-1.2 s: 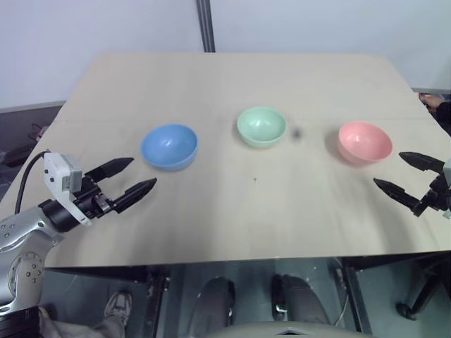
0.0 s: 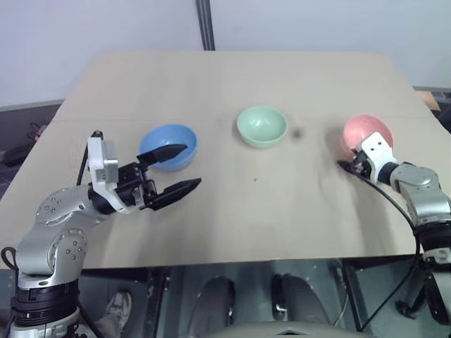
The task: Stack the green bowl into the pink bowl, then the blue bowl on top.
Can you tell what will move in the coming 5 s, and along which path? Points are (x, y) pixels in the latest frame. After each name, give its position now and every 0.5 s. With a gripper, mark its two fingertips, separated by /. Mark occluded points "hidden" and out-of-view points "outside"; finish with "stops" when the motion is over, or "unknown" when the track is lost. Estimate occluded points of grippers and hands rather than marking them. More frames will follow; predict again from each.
pink bowl: (366, 137) (326, 148) (278, 172) (269, 177) stops
green bowl: (259, 127) (259, 127) (259, 127) (258, 126) (256, 126) (254, 125) (262, 132) (269, 168) stops
left gripper: (187, 146)/(202, 179) (178, 151)/(196, 179) (176, 153)/(196, 178) (176, 157)/(196, 182) (176, 162)/(196, 187) (175, 167)/(197, 192) (175, 160)/(197, 184) (167, 150)/(192, 172) (154, 149)/(182, 171) (161, 154)/(185, 181) (178, 158)/(187, 166)
right gripper: (352, 149)/(337, 162) (319, 164)/(311, 169) (280, 181)/(274, 201) (265, 168)/(260, 188) (254, 149)/(249, 164) (243, 130)/(237, 140) (251, 144)/(248, 152) (261, 166)/(257, 184) (275, 147)/(264, 177) (313, 141)/(294, 176) (321, 146)/(301, 181)

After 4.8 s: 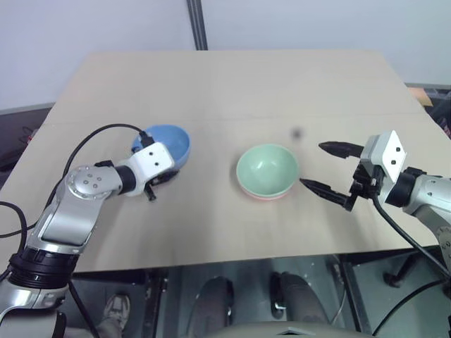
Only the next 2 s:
blue bowl: (163, 148) (183, 136) (253, 140) (265, 159) (270, 166)
left gripper: (168, 161)/(179, 170) (192, 154)/(199, 158) (250, 163)/(254, 169) (235, 132)/(243, 155) (214, 117)/(228, 145)
right gripper: (319, 145)/(300, 180) (323, 148)/(304, 182) (347, 133)/(318, 165) (342, 144)/(315, 175) (340, 153)/(316, 182)

